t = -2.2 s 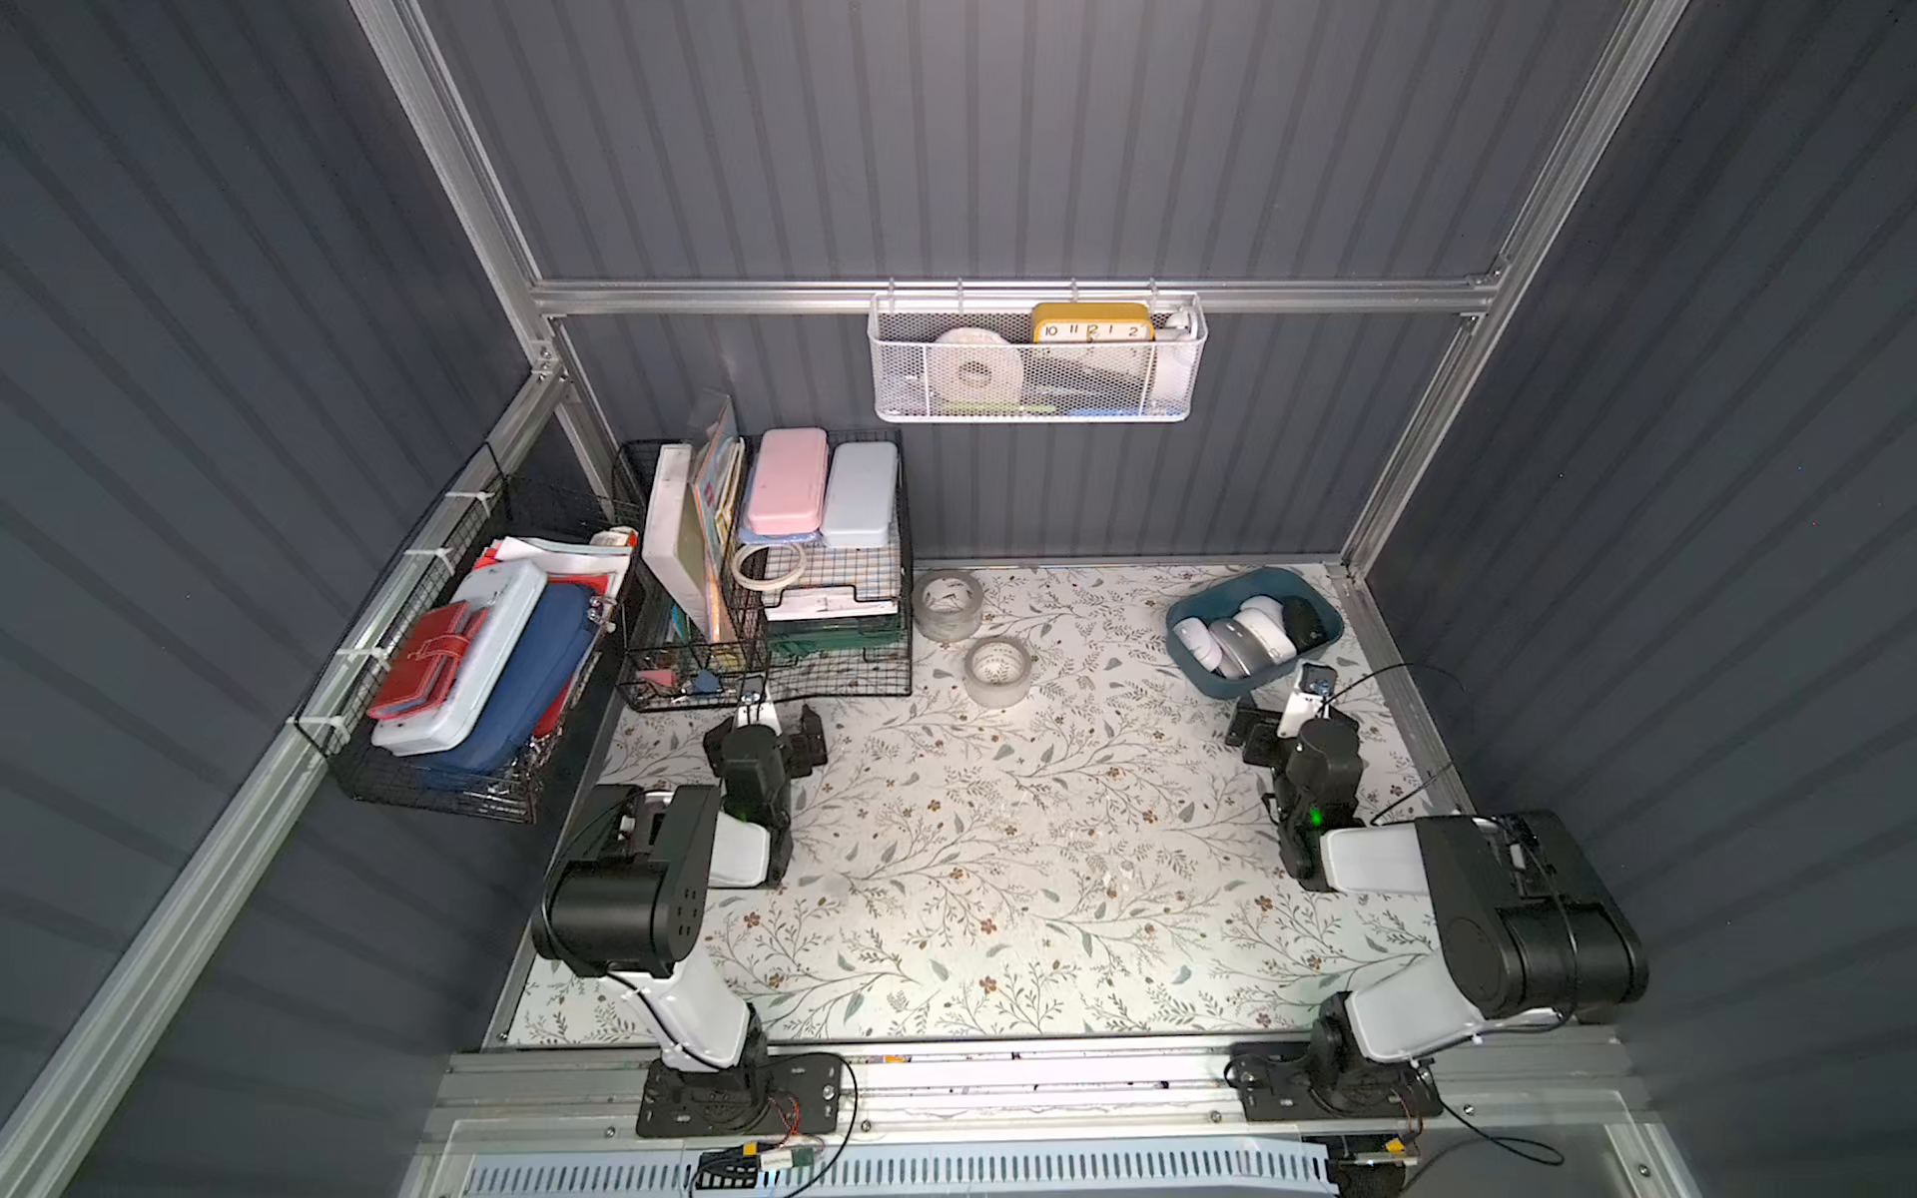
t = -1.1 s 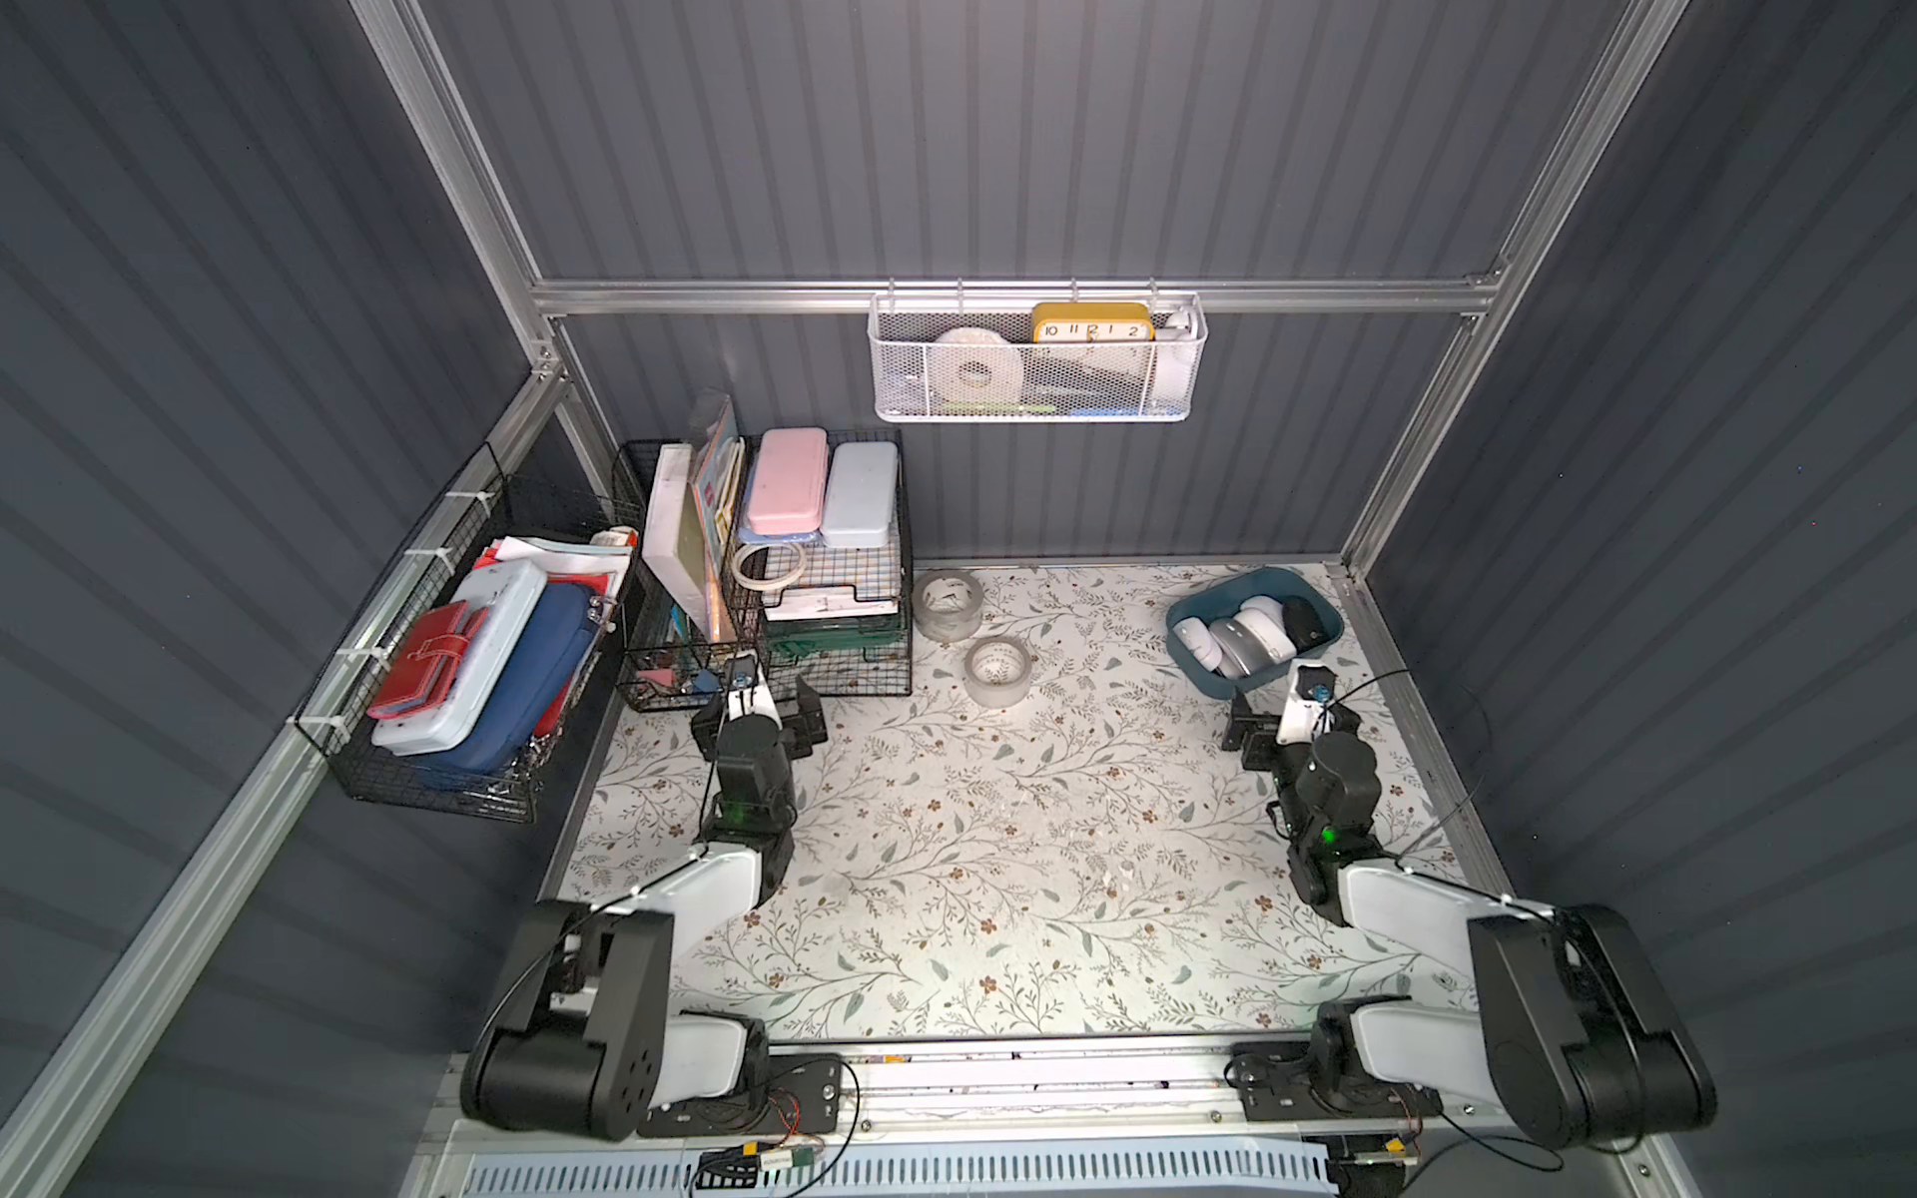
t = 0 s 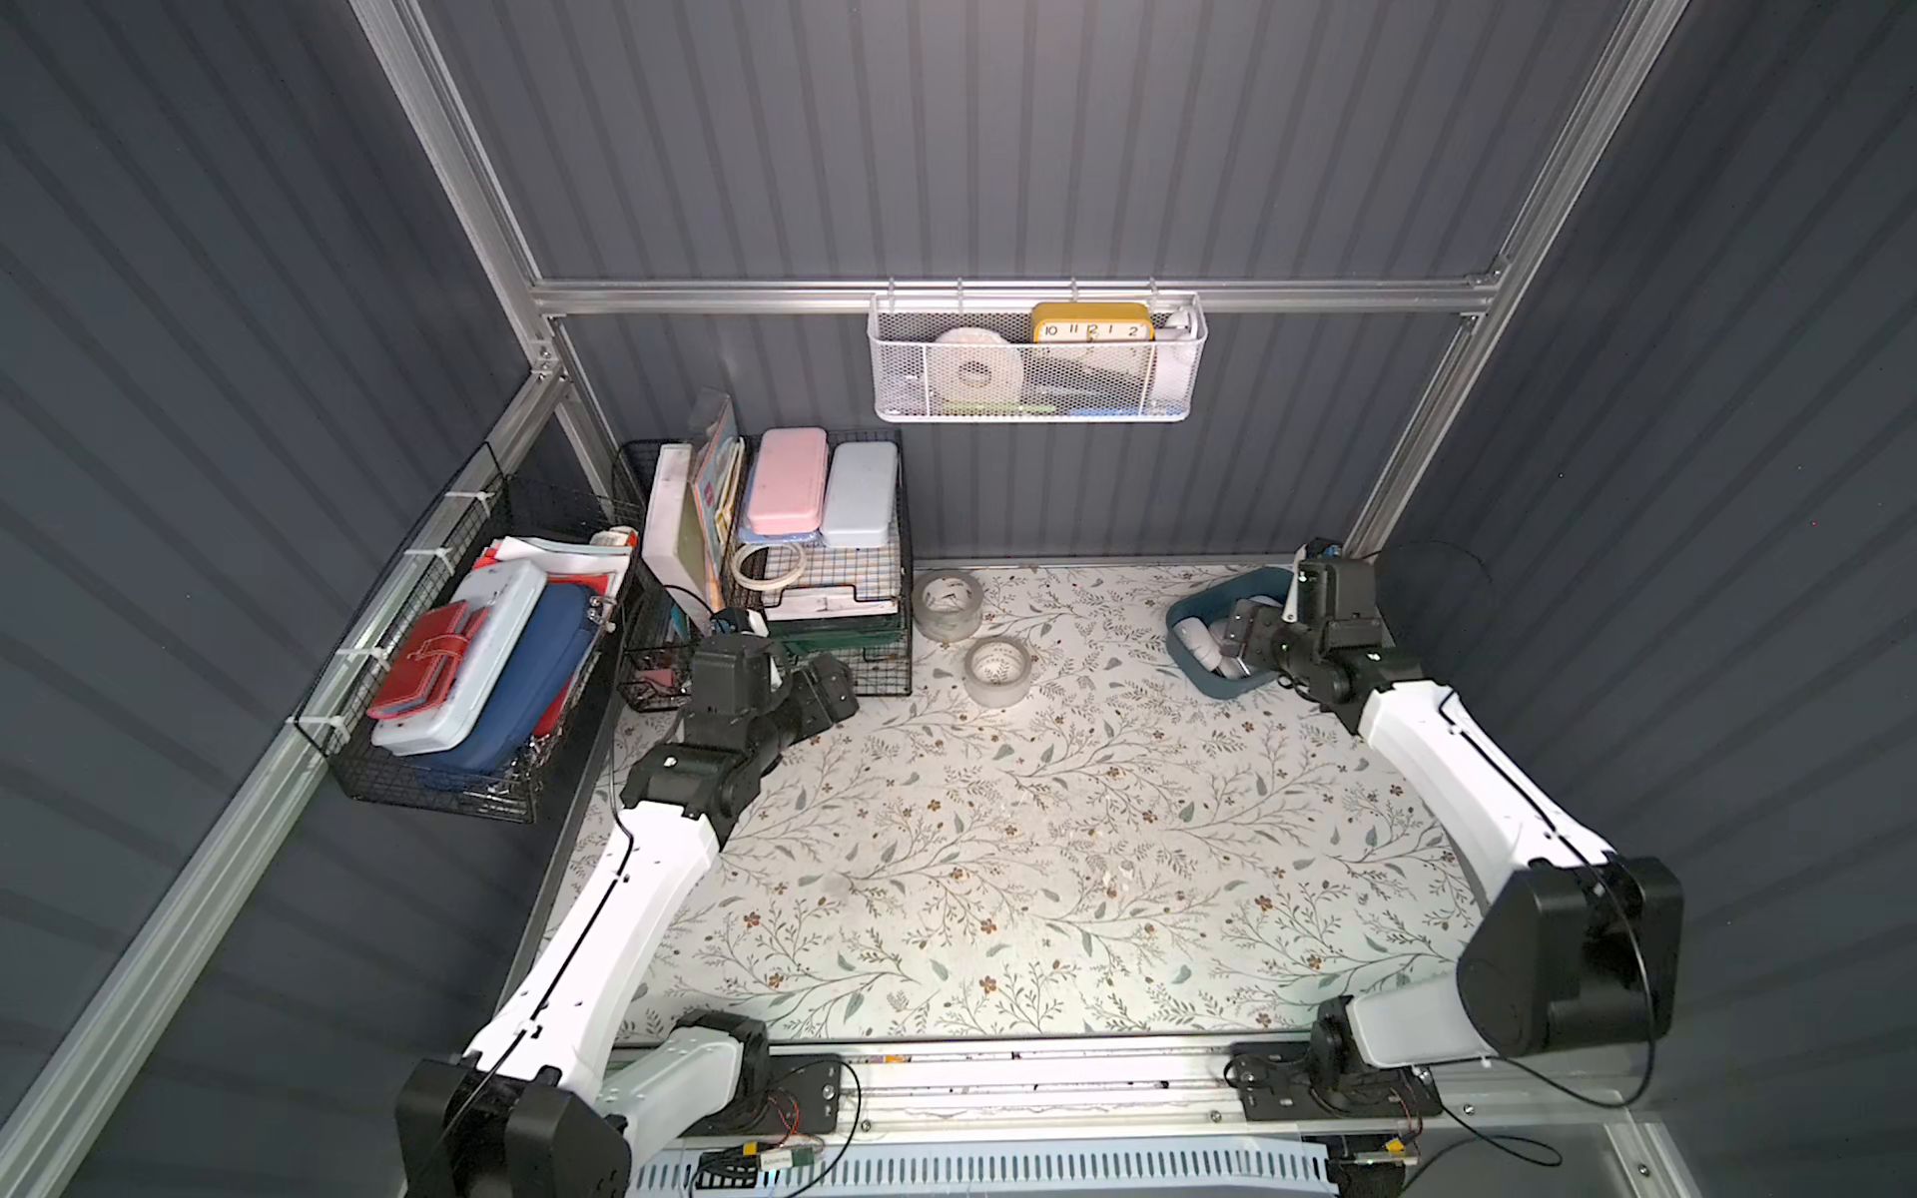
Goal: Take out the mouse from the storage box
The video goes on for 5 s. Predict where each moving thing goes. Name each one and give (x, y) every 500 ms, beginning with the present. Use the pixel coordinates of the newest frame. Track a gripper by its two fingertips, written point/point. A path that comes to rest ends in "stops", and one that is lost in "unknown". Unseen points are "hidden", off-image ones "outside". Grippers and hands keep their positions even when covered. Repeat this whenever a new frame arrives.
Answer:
teal storage box: (1252, 632) (1252, 632) (1249, 632) (1244, 637) (1216, 662) (1147, 712) (1082, 752) (1062, 762) stops
silver mouse: (1240, 644) hidden hidden hidden hidden hidden (1070, 769) (1050, 776) stops
pinkish white mouse: (1198, 641) hidden hidden hidden hidden hidden hidden hidden (997, 764) stops
gray mouse: (1225, 653) (1225, 653) hidden hidden hidden hidden hidden (1030, 785) stops
robot's left gripper: (779, 703)/(849, 672) (811, 725)/(877, 699) (822, 732)/(887, 706) (823, 733)/(887, 707) (822, 741)/(887, 716) (814, 746)/(880, 720) (774, 752)/(842, 718) (806, 764)/(871, 733) (889, 788)/(950, 768) (915, 791)/(976, 773) (917, 792)/(978, 774)
robot's right gripper: (1230, 621)/(1303, 640) (1191, 646)/(1259, 658) (1176, 662)/(1241, 668) (1150, 673)/(1205, 674) (1108, 696)/(1149, 691) (1046, 764)/(1085, 755) (947, 809)/(987, 794) (1016, 759)/(1061, 752) (1024, 773)/(1072, 767) stops

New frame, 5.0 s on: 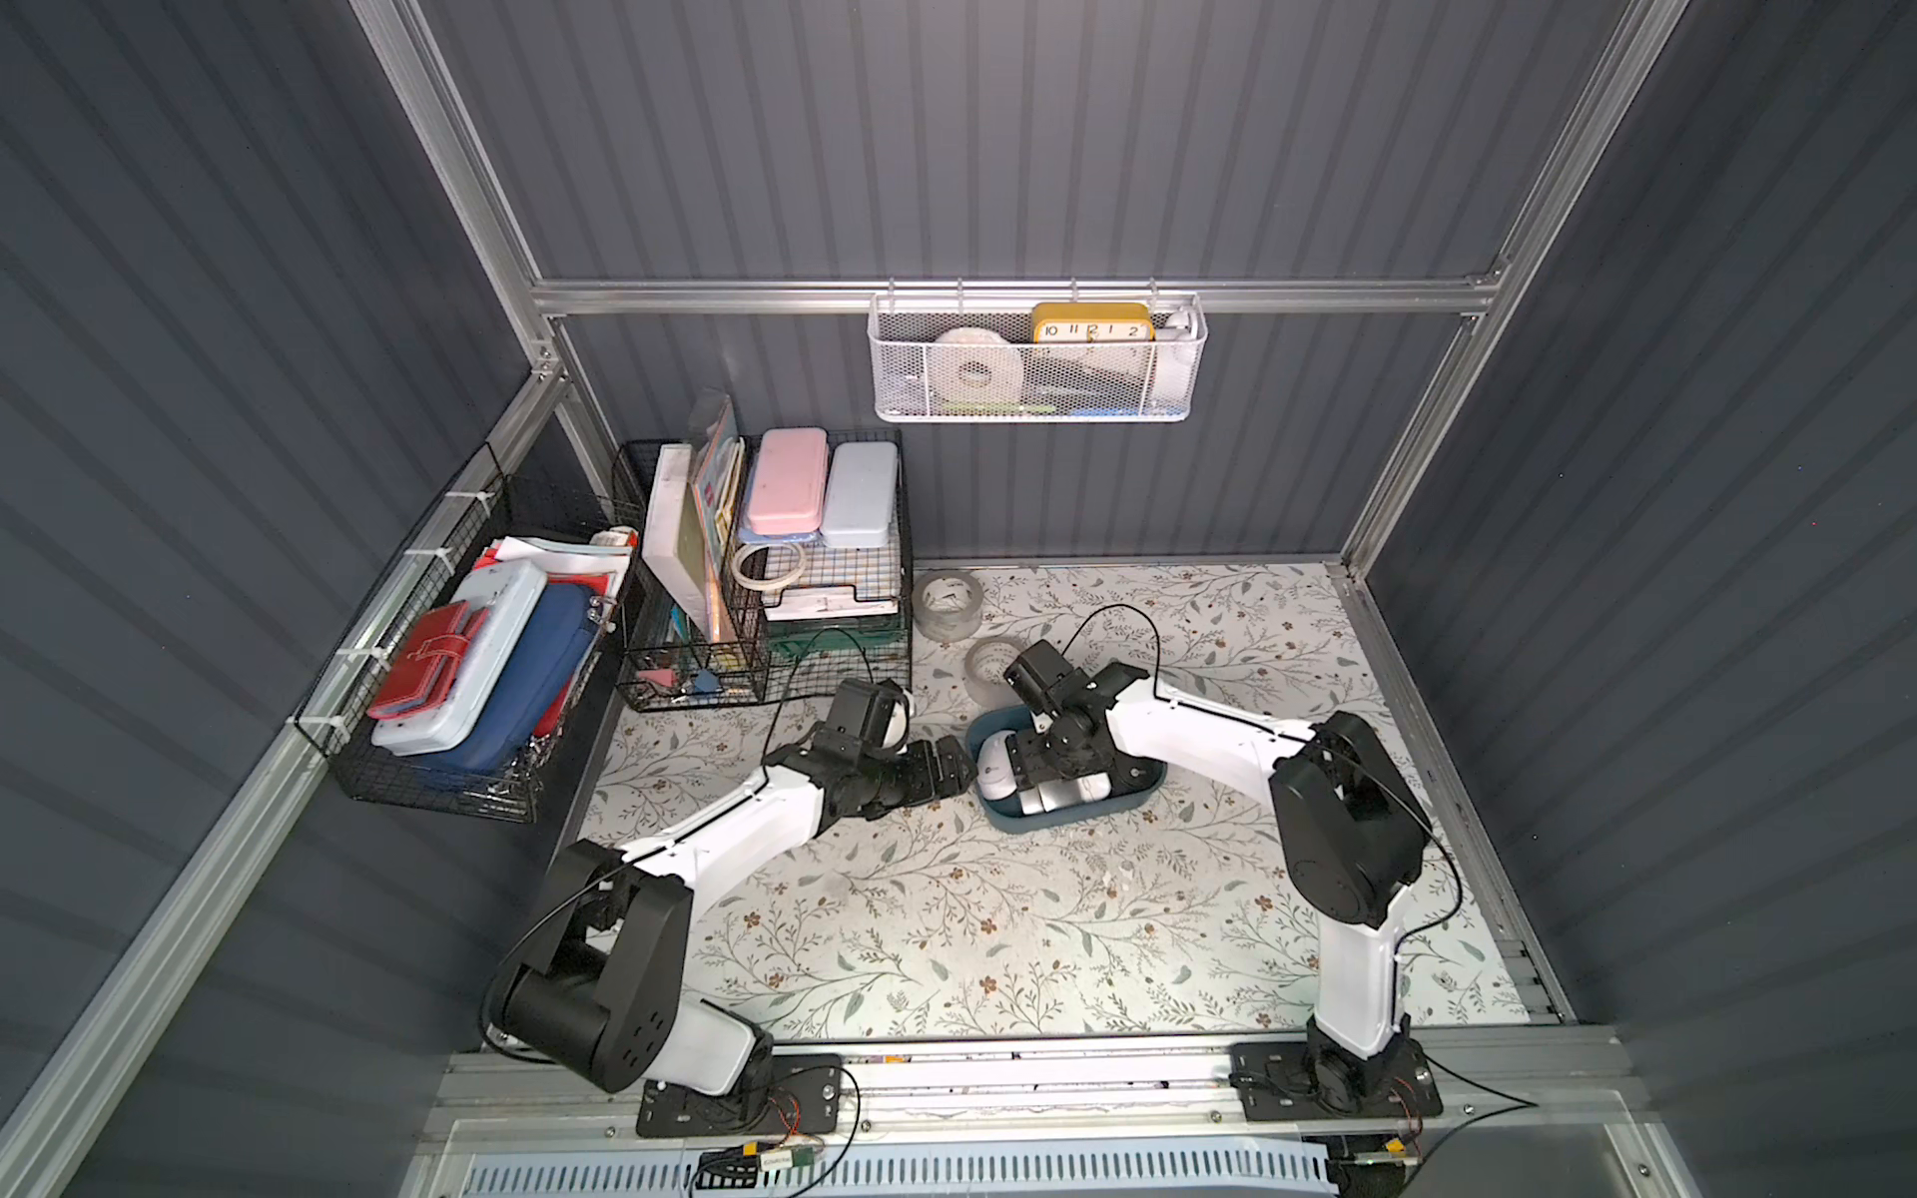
silver mouse: (1054, 776) (1054, 776) (1052, 776) (1052, 772) (1072, 818) (1096, 885) stops
robot's left gripper: (917, 792)/(978, 774) (916, 792)/(977, 774) (916, 792)/(977, 775) (915, 791)/(976, 774) (918, 789)/(980, 773) (915, 807)/(978, 792) (912, 807)/(975, 791) (914, 797)/(980, 783) (994, 748)/(1063, 743) (1040, 752)/(1102, 749) (1052, 750)/(1112, 746)
robot's right gripper: (1019, 774)/(1071, 764) (1022, 776)/(1073, 765) (1024, 779)/(1064, 772) (1023, 770)/(1064, 763) (1022, 806)/(1065, 793) (1073, 886)/(1119, 875) (1079, 897)/(1124, 888) (1070, 885)/(1135, 874) (1136, 815)/(1210, 815) stops

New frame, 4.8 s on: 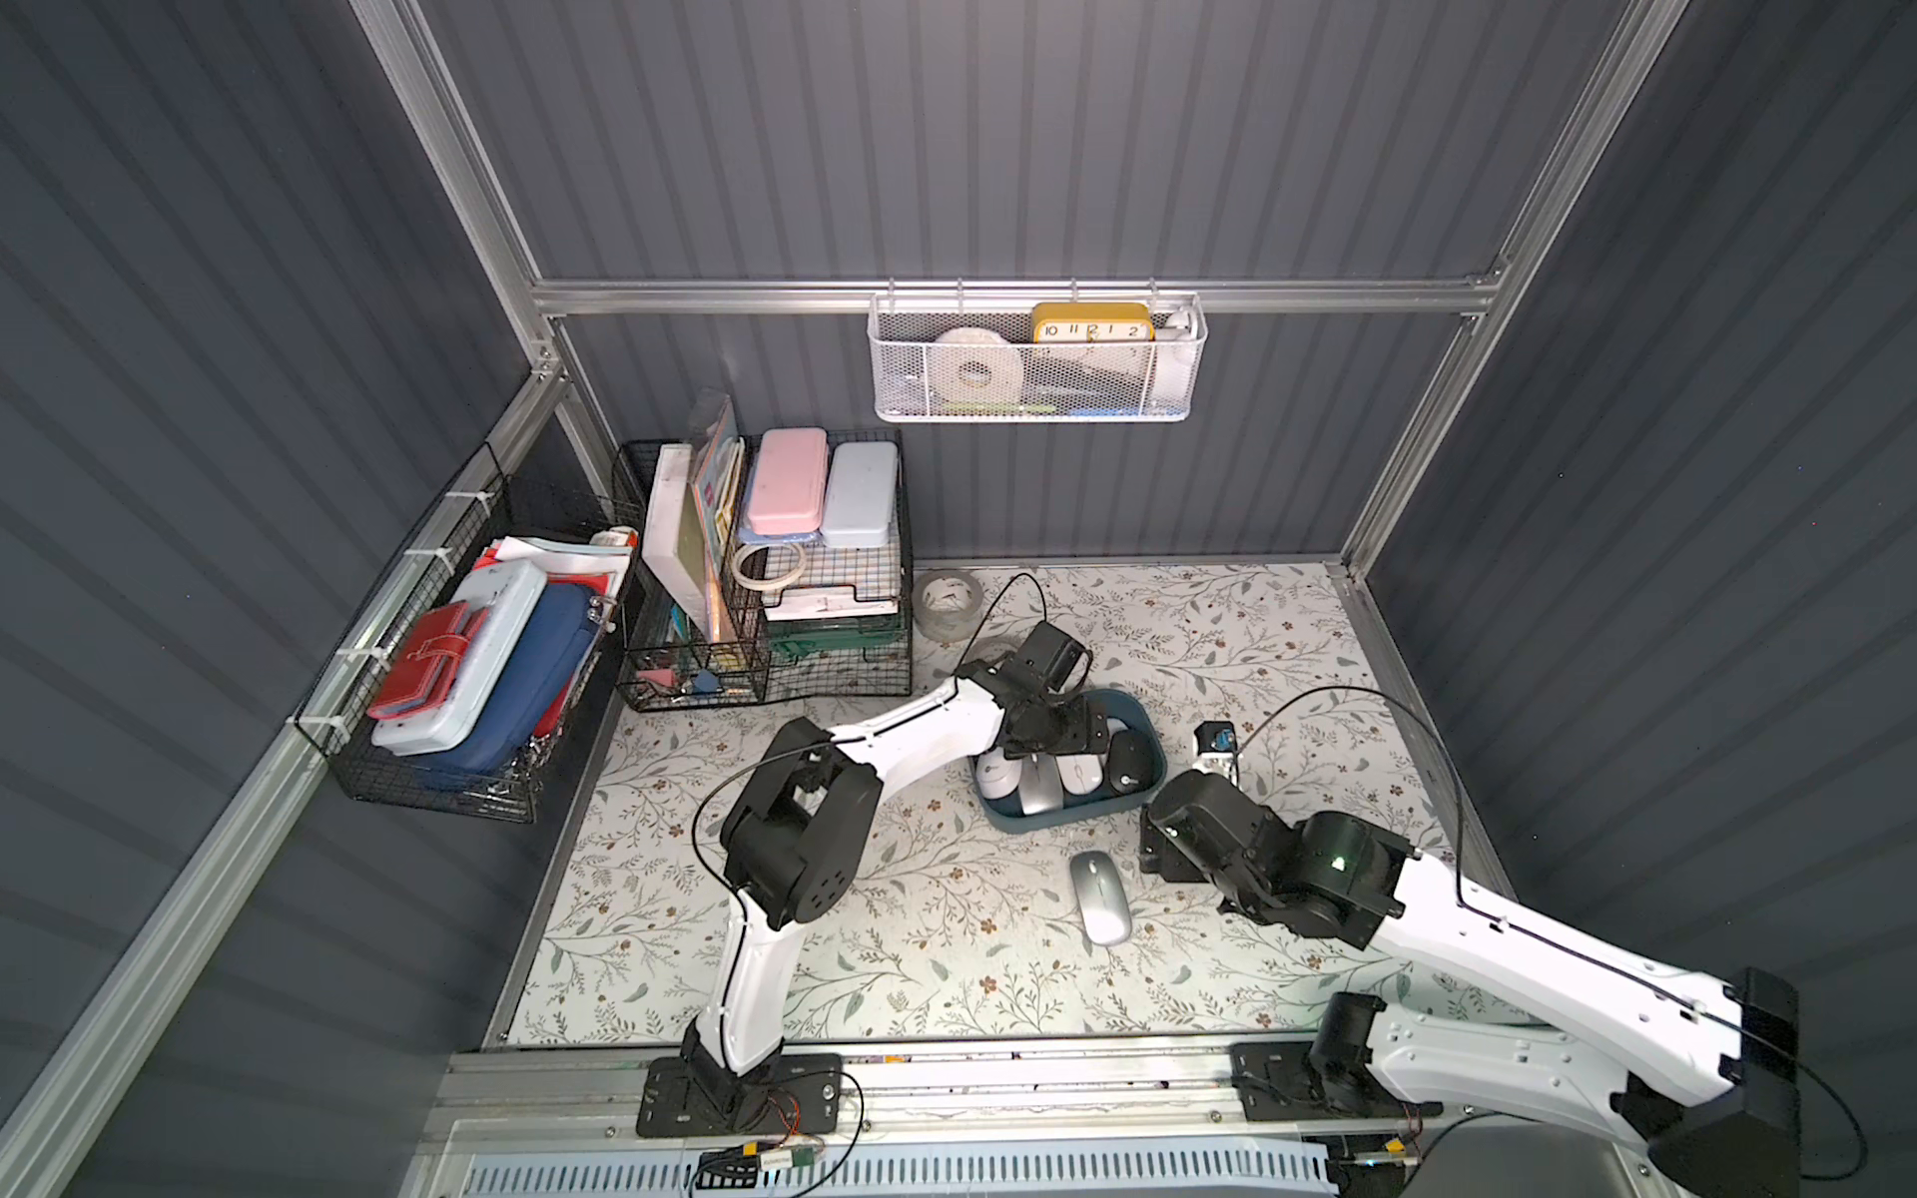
long white mouse: (1075, 755) (1075, 755) (1075, 755) (1075, 755) (1073, 755) (1068, 747) (1051, 786) (1029, 900) stops
robot's left gripper: (1050, 746)/(1112, 742) (1051, 749)/(1108, 744) (1061, 745)/(1111, 741) (1065, 747)/(1116, 742) (1066, 743)/(1107, 740) (1064, 721)/(1106, 718) (1037, 760)/(1083, 762) (1016, 868)/(1065, 877) (1005, 885)/(1052, 894) (1003, 882)/(1060, 893) (987, 836)/(1059, 849)

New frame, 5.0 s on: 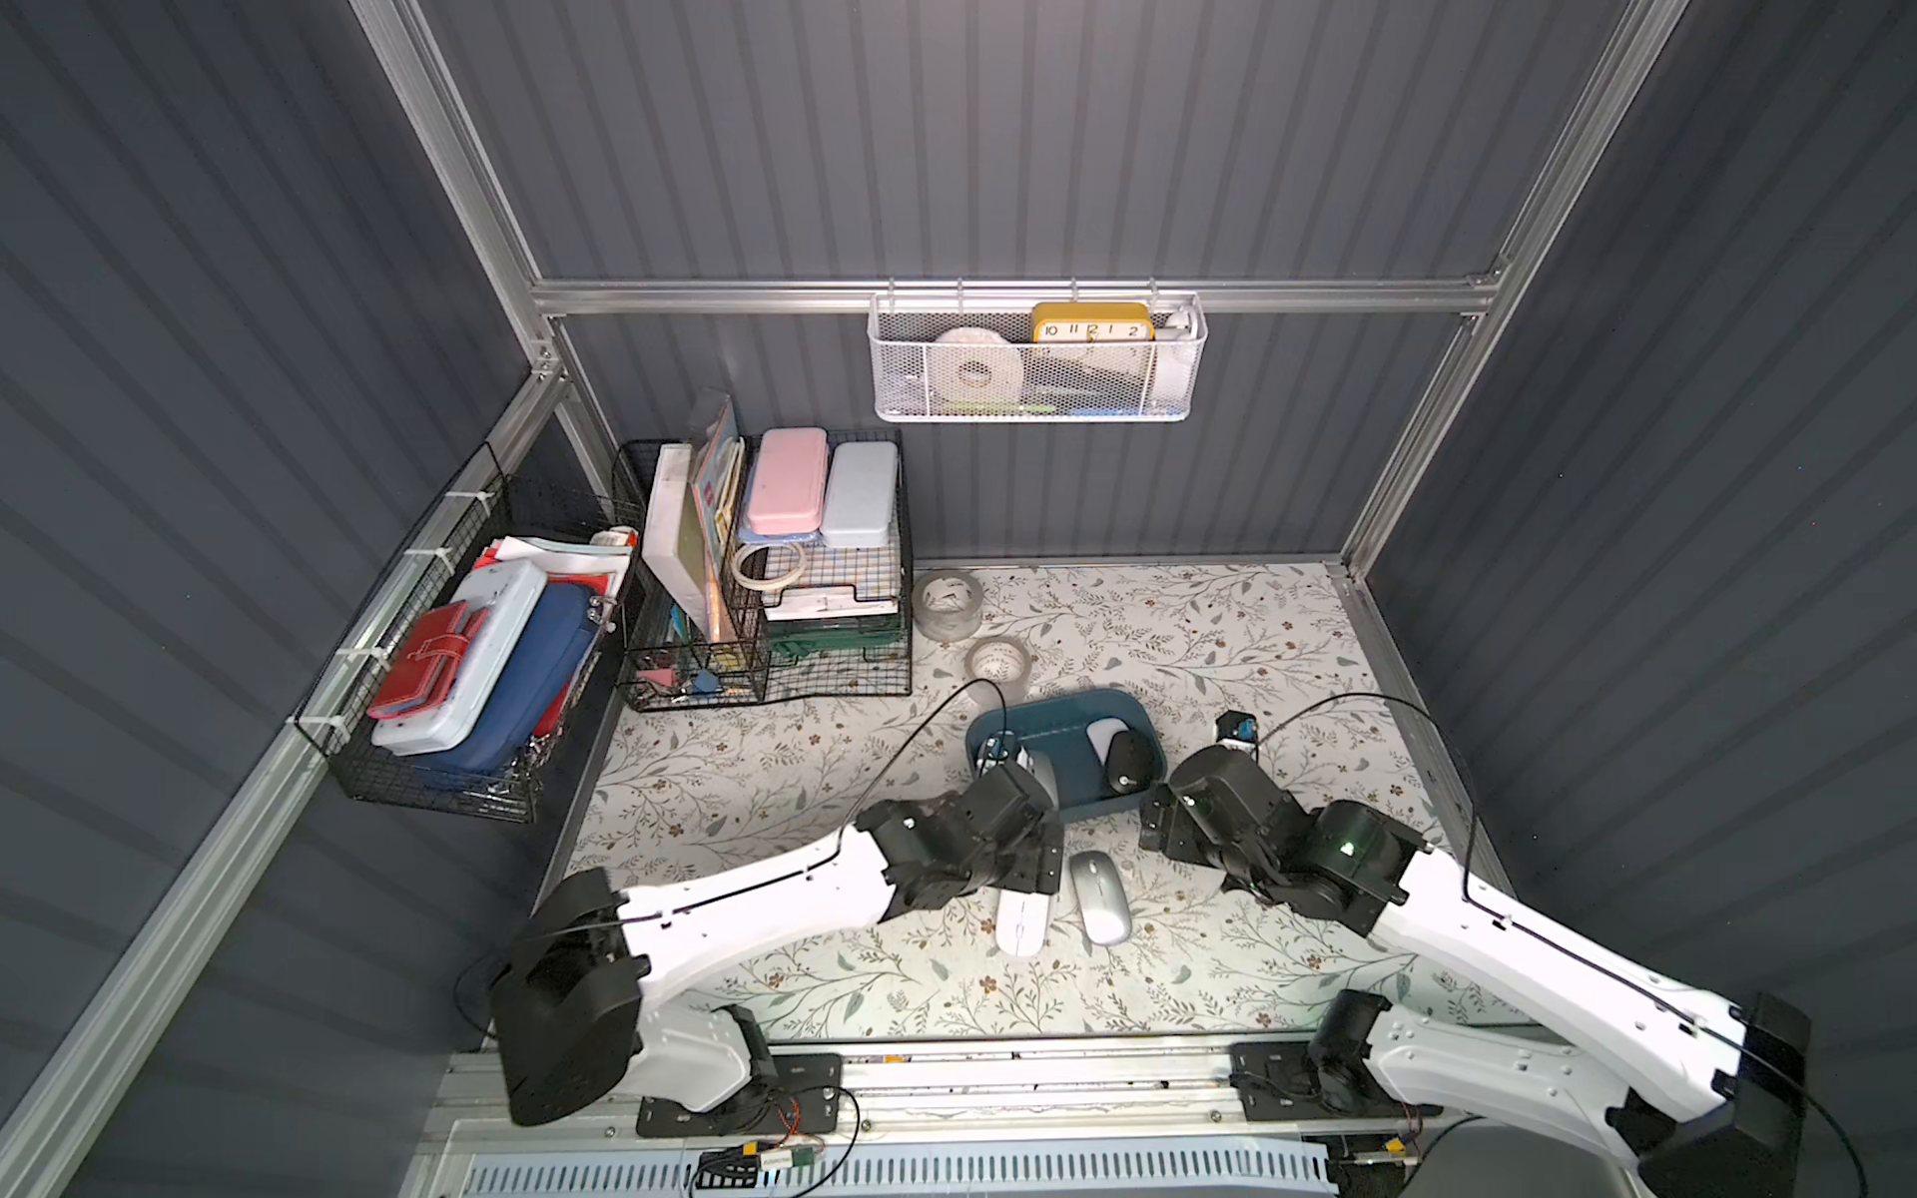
pinkish white mouse: (997, 764) (997, 764) (997, 764) (997, 764) (997, 767) (1000, 782) (1009, 788) (1025, 785) (1030, 777) (1066, 755) (1172, 813)
robot's left gripper: (990, 841)/(1062, 853) (907, 797)/(991, 796) (847, 818)/(931, 802) (839, 827)/(923, 810) stops
robot's right gripper: (1143, 806)/(1215, 822) (1081, 763)/(1146, 768) (1006, 758)/(1059, 759) (989, 755)/(1031, 764) (983, 751)/(1019, 761) (975, 748)/(1003, 755) (985, 770)/(1017, 776) (982, 795)/(1012, 798) (994, 789)/(1015, 791) (1041, 772)/(1063, 774) (1152, 816)/(1174, 821)

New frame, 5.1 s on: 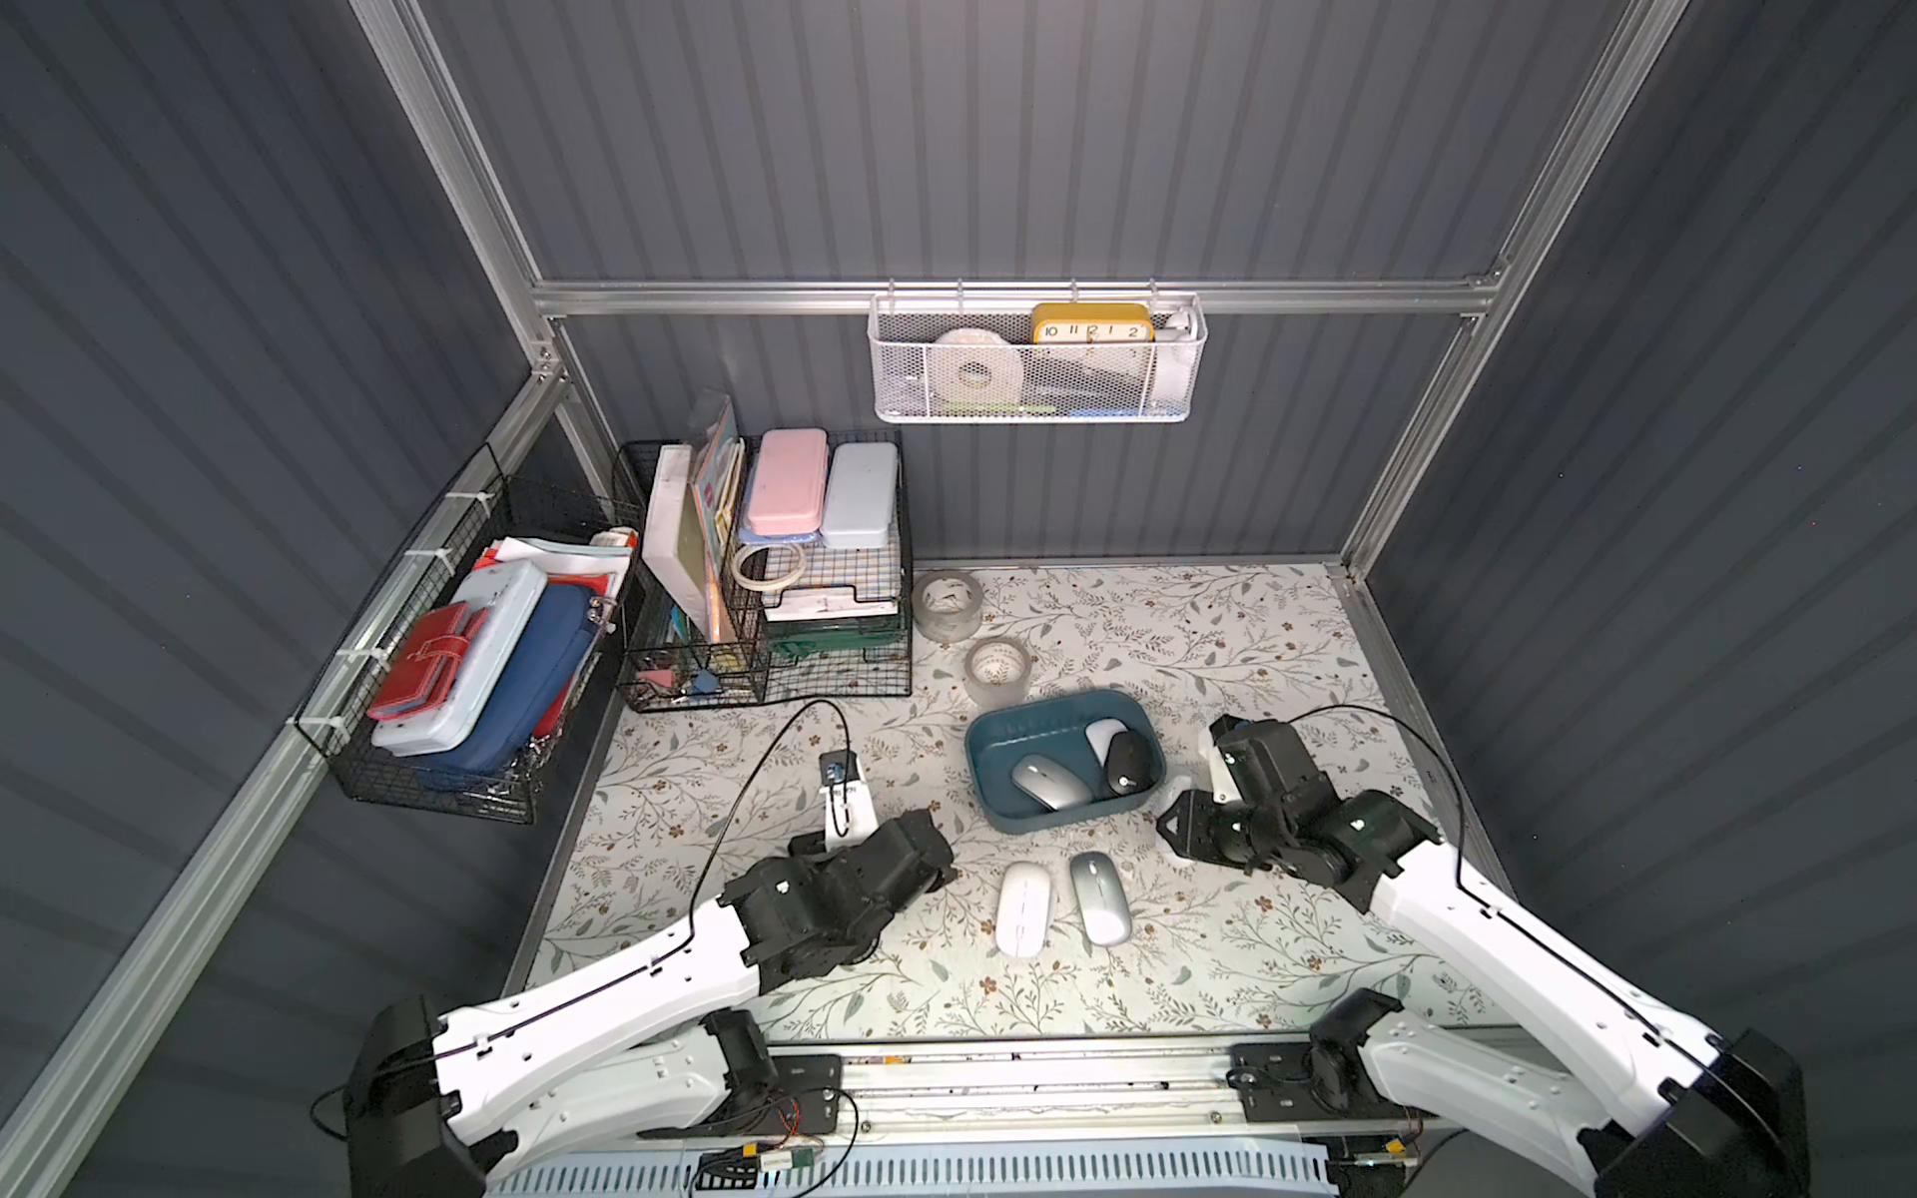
pinkish white mouse: (1186, 821) hidden (1168, 863) stops
robot's right gripper: (1159, 825)/(1182, 831) (1174, 869)/(1198, 874) (1146, 869)/(1169, 872) (1133, 869)/(1171, 877) (1152, 853)/(1203, 866) (1145, 763)/(1205, 776) (1099, 750)/(1160, 759) (1090, 752)/(1154, 759) (1088, 762)/(1150, 766) (1074, 758)/(1129, 761) (1071, 756)/(1129, 760)

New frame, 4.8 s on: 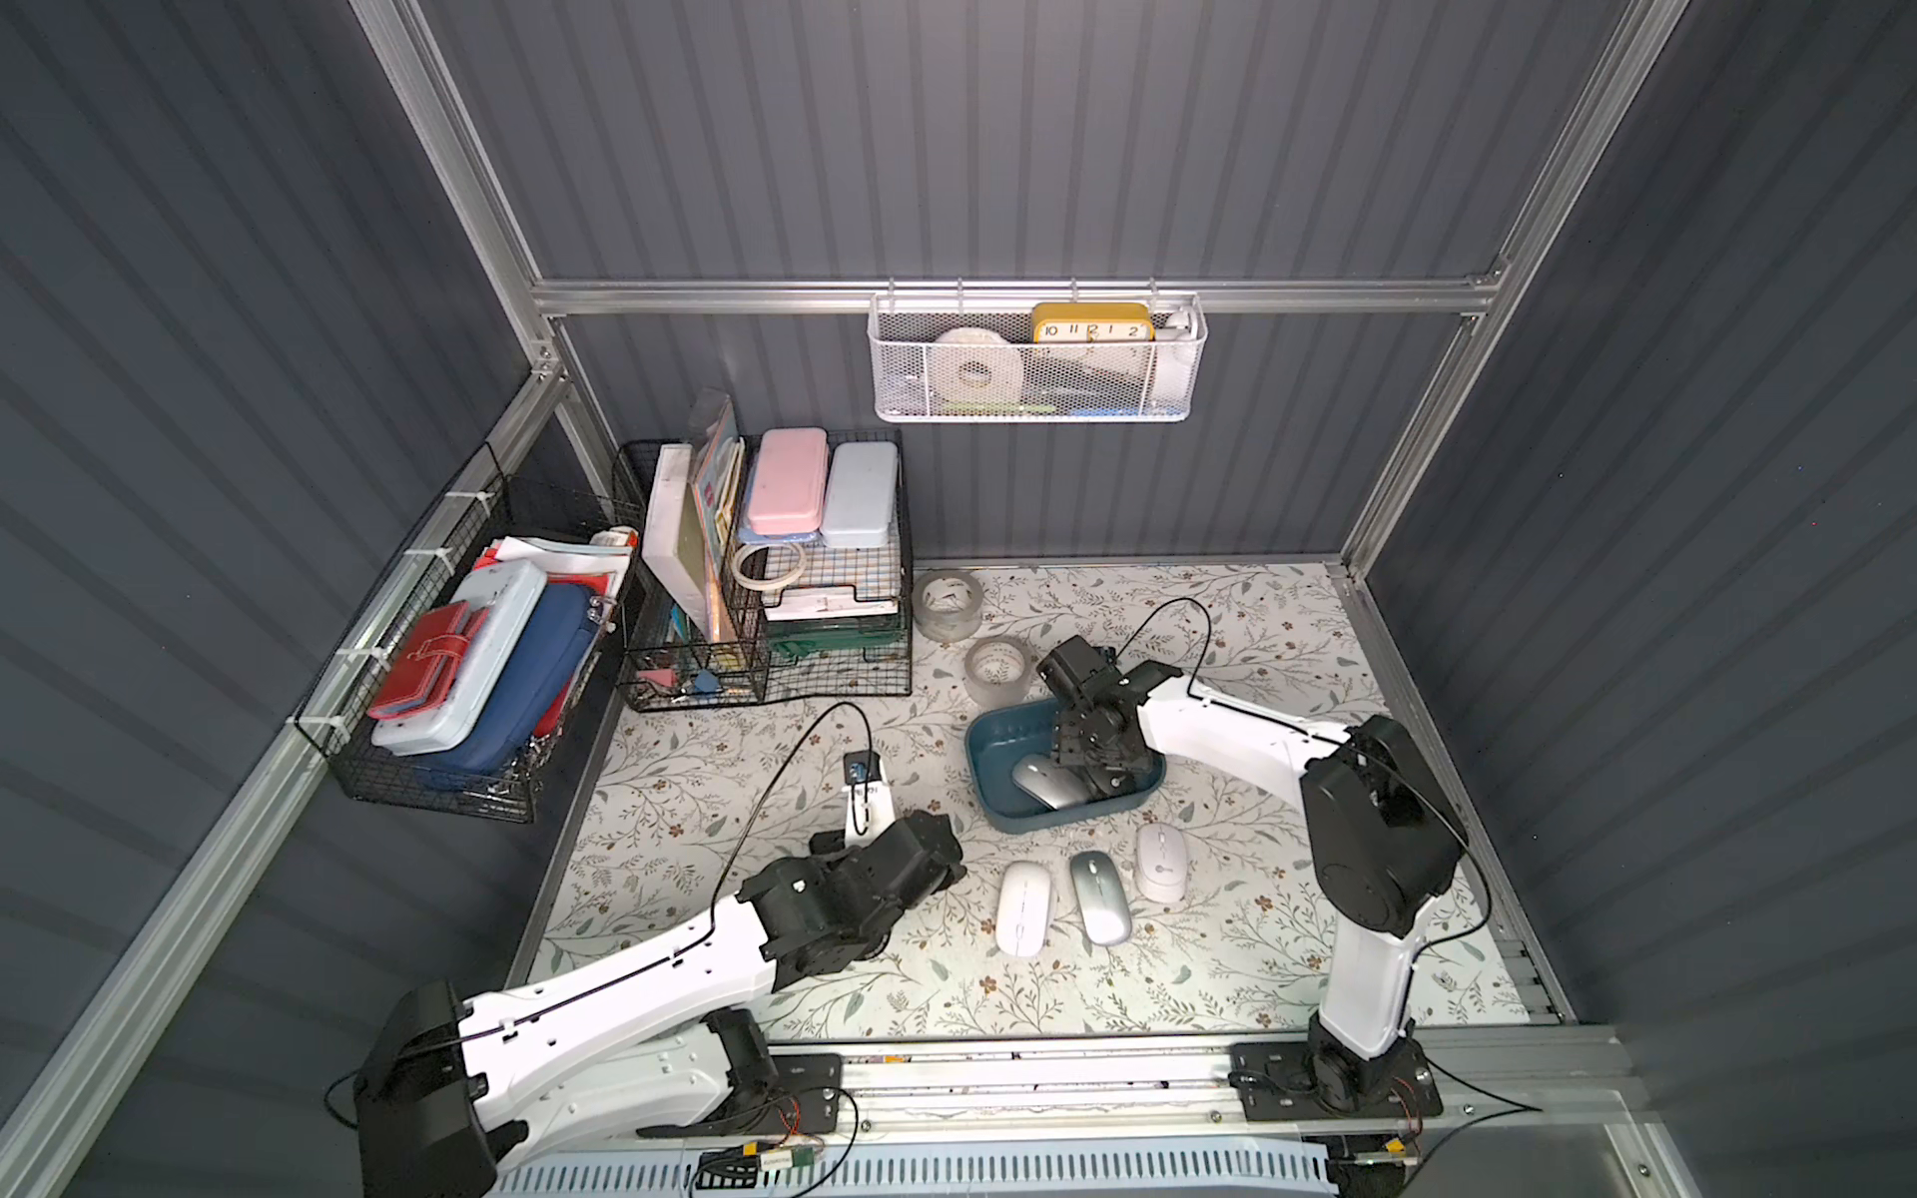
small white mouse: hidden (1096, 752) (1094, 752) (1050, 764) (1039, 765) (1041, 766) (1041, 767) (1039, 765) (1045, 749) (1099, 722) (1168, 752)
gray mouse: (1051, 782) (1046, 782) (1045, 782) (1005, 779) stops
black mouse: (1117, 767) (1115, 769) (1112, 770) (1078, 779) stops
robot's right gripper: (1067, 751)/(1120, 755) (1069, 762)/(1127, 758) (1078, 770)/(1138, 770) (1033, 767)/(1086, 766) (1039, 769)/(1097, 769) (1032, 746)/(1089, 749) (1021, 752)/(1080, 755) (1021, 757)/(1066, 759) (1022, 732)/(1065, 733) (1071, 701)/(1117, 701) (1182, 732)/(1228, 739)

